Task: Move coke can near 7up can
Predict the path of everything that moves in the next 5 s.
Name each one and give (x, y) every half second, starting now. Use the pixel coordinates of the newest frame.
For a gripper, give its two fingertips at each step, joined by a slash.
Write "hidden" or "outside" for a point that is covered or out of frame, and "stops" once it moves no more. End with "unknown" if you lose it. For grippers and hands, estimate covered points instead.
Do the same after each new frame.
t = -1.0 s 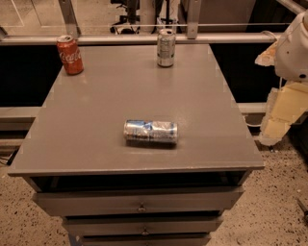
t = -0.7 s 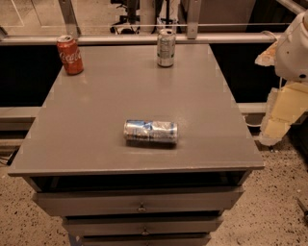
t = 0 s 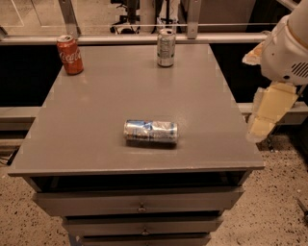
robot gripper: (253, 139)/(244, 61) (187, 130)/(188, 62) (167, 126)/(170, 61) (147, 119)/(154, 57) (108, 102)/(125, 51) (87, 99)/(109, 54) (85, 99)/(109, 55) (74, 97)/(101, 58) (66, 87)/(98, 52) (59, 74)/(90, 44) (50, 65)/(80, 41)

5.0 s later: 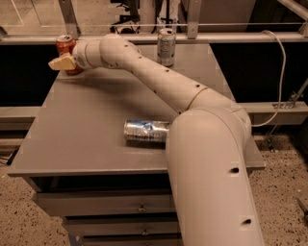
red Coca-Cola can: (70, 55) (70, 54) (76, 51) (100, 53) (129, 60) (151, 62) (165, 63) (171, 57) (178, 50) (180, 51) (177, 50)
robot gripper: (50, 65)/(80, 41) (56, 59)/(71, 46) (63, 56)/(78, 43) (85, 59)/(99, 45) (114, 64)/(126, 50) (135, 66)/(146, 53) (149, 66)/(162, 53) (156, 60)/(169, 47) (163, 54)/(176, 41) (165, 55)/(178, 42) (163, 53)/(176, 41)

